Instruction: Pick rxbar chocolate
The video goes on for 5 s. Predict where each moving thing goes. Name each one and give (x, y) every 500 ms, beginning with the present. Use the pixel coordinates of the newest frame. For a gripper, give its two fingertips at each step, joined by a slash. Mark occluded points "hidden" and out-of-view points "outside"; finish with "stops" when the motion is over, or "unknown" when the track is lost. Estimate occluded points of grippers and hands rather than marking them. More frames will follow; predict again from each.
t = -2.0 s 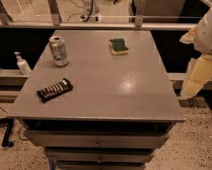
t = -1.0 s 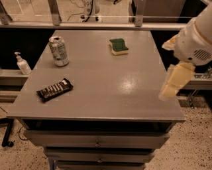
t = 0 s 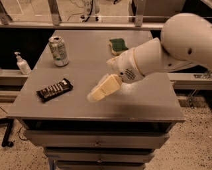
robot gripper: (90, 99)/(107, 62) (80, 98)/(99, 62) (70, 98)/(92, 61) (61, 97)/(84, 61) (54, 97)/(75, 61) (49, 98)/(69, 61) (50, 101)/(68, 64) (51, 95)/(63, 72) (52, 91)/(59, 77) (54, 86)/(57, 80) (55, 82)/(56, 80)

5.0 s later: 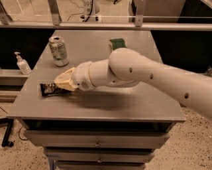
black rxbar chocolate bar: (57, 89) (57, 88) (57, 88) (57, 88) (57, 88) (57, 88) (57, 88) (57, 89) (57, 89) (55, 85) (51, 72)
robot gripper: (55, 82)/(56, 80) (53, 73)/(54, 70) (54, 72)/(55, 70) (55, 79)/(58, 71) (55, 91)/(63, 69) (55, 100)/(67, 67) (57, 105)/(70, 67) (56, 102)/(66, 74) (56, 98)/(63, 78) (55, 90)/(60, 78) (52, 77)/(57, 66)

